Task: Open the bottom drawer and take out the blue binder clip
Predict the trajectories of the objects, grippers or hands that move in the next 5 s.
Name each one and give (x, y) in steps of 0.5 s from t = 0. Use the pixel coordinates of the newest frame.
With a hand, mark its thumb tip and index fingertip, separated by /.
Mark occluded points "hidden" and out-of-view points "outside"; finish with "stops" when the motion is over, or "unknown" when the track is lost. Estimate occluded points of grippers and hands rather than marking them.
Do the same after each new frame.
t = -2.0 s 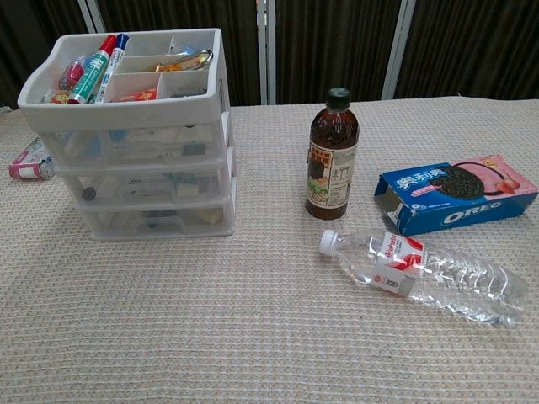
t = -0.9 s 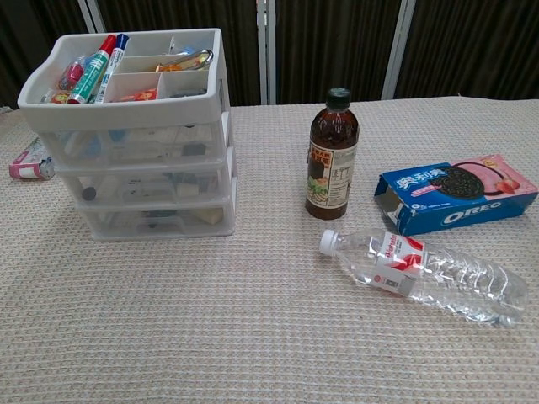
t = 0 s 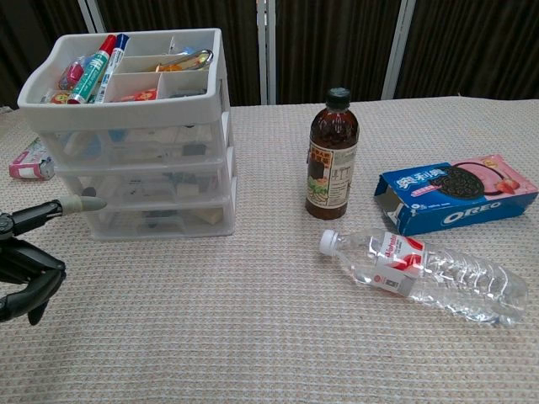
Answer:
clear plastic drawer: (150, 164) (150, 164) (150, 164) (150, 164) (150, 164) (150, 164) (150, 165) (149, 167) (147, 172) (145, 177) (144, 178)
blue binder clip: (163, 170) (163, 170) (163, 170) (163, 170) (163, 170) (163, 170) (163, 170) (163, 172) (160, 175) (158, 179) (157, 179)
five-fingered robot hand: (34, 323)/(105, 204) (83, 304)/(136, 203) (109, 298)/(157, 202) (117, 290)/(163, 199) (131, 290)/(172, 199) (139, 285)/(174, 196) (141, 282)/(174, 195) (137, 285)/(174, 200) (125, 295)/(167, 207) (87, 308)/(136, 214) (16, 301)/(87, 178)

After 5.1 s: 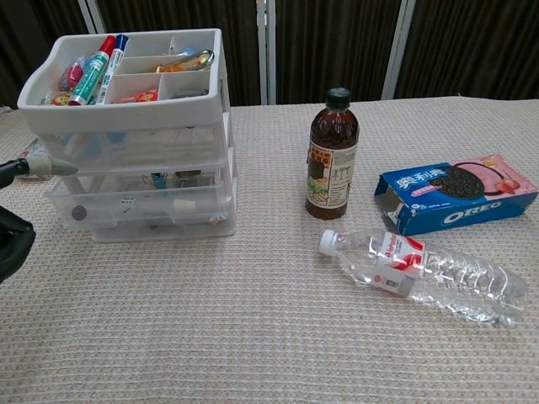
clear plastic drawer: (144, 178) (144, 178) (144, 181) (141, 190) (137, 205) (133, 220) stops
blue binder clip: (157, 179) (157, 179) (157, 182) (154, 192) (150, 208) (145, 225) (147, 221) (148, 226) stops
five-fingered robot hand: (0, 299)/(77, 169) (0, 284)/(74, 180) (1, 283)/(83, 194) (2, 291)/(84, 216) (0, 305)/(78, 239) (0, 318)/(66, 254) (0, 313)/(67, 248) (7, 280)/(61, 201) (33, 242)/(70, 184) (73, 211)/(97, 182) (121, 223)/(137, 203)

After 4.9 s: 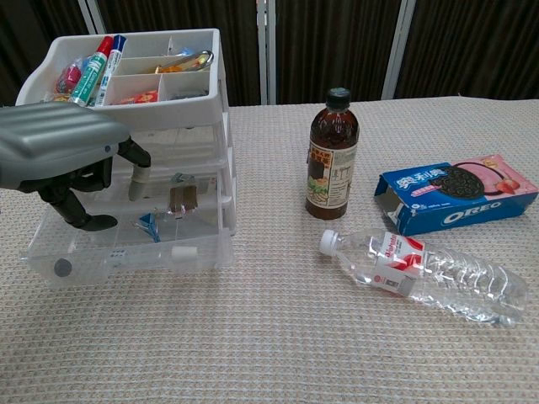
blue binder clip: (148, 226) (148, 226) (148, 226) (148, 226) (142, 221) (131, 199) (68, 181) (2, 203) (8, 237) (21, 274) (28, 290)
five-fingered robot hand: (116, 221)/(133, 199) (138, 231)/(155, 215) (140, 231)/(158, 219) (146, 231)/(158, 222) (141, 231)/(148, 223) (129, 212)/(136, 203) (65, 194)/(71, 182) (0, 211)/(0, 195) (0, 239)/(2, 221) outside outside

